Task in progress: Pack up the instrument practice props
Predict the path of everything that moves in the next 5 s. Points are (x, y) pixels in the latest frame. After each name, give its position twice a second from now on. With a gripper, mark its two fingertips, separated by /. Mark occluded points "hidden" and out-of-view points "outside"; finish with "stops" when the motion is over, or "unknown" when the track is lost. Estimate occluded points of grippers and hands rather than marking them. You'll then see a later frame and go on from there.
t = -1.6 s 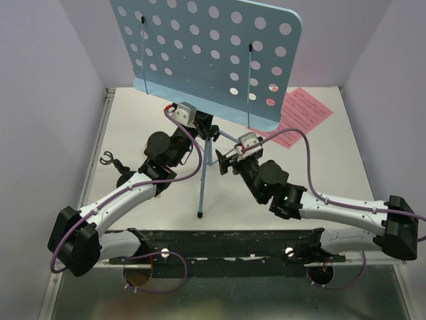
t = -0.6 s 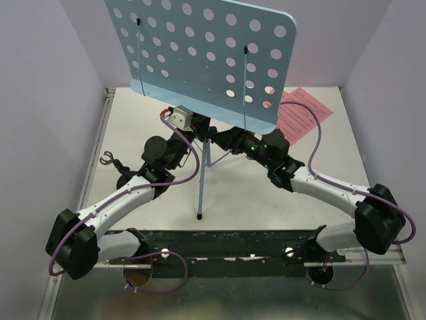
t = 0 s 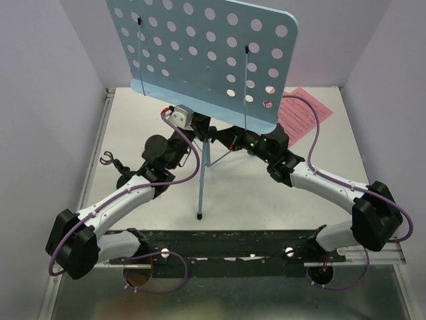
light blue music stand: (203, 101) (212, 100) (219, 99) (218, 99) (218, 99) (220, 98) (218, 98) (210, 99) (198, 102) (195, 105) (199, 106)
robot's left gripper: (209, 106)/(213, 108) (215, 105)/(219, 107) (218, 104)/(222, 106) (212, 103)/(225, 108) (214, 98)/(226, 104) (222, 100)/(223, 101) (221, 101)/(223, 102) (216, 105)/(219, 106) (206, 110)/(209, 111) (210, 112)/(213, 113) (211, 114)/(214, 115)
robot's right gripper: (214, 133)/(214, 133) (219, 134)/(219, 134) (217, 149)/(233, 136) (232, 157)/(251, 146) (235, 164)/(253, 155) (234, 166)/(252, 157) (234, 169)/(252, 160) (232, 169)/(250, 163) (212, 164)/(228, 158) (207, 151)/(218, 146) (202, 151)/(207, 148)

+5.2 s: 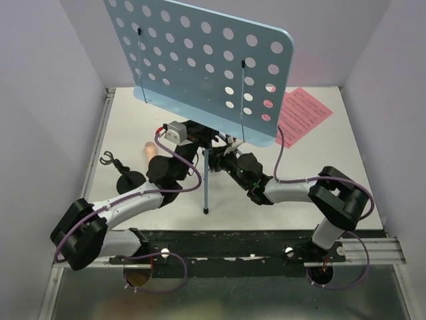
light blue music stand: (200, 106) (202, 108) (202, 104) (199, 101) (208, 116) (212, 129) (215, 141) (214, 146) (213, 153) (212, 157) (213, 159)
robot's left gripper: (211, 112)/(215, 114) (212, 116)/(215, 118) (210, 114)/(214, 115) (207, 109)/(211, 111) (217, 116)/(221, 117) (219, 122)/(223, 122) (217, 139)/(220, 139) (216, 140)/(220, 140) (215, 144)/(219, 144) (215, 143)/(219, 143) (219, 124)/(226, 124)
robot's right gripper: (203, 150)/(209, 148) (206, 157)/(212, 154) (205, 160)/(210, 157) (208, 166)/(213, 163) (213, 178)/(218, 177) (224, 179)/(228, 180) (219, 158)/(221, 158) (224, 158)/(230, 159) (230, 156)/(241, 156) (230, 154)/(246, 153) (237, 152)/(241, 152)

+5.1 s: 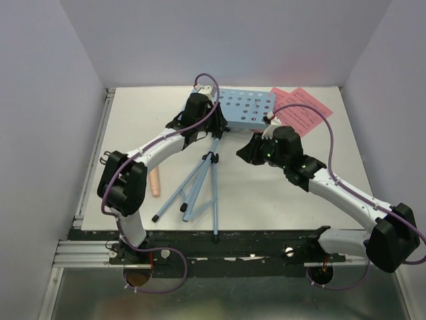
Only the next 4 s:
light blue music stand: (214, 159) (214, 159) (214, 159) (216, 159) (222, 160) stops
robot's left gripper: (219, 122)/(226, 122) (198, 138)/(206, 138) (180, 171)/(190, 168) (187, 175)/(193, 173) (195, 182)/(198, 181) (198, 184)/(198, 184) (202, 188)/(202, 188) (201, 189)/(204, 188) (190, 181)/(201, 179)
robot's right gripper: (238, 152)/(240, 152) (235, 153)/(239, 153) (217, 163)/(228, 166) (207, 170)/(219, 172) (209, 173)/(214, 174) (211, 177)/(214, 177) (214, 179)/(217, 179) (218, 181)/(229, 181) (235, 169)/(248, 166)

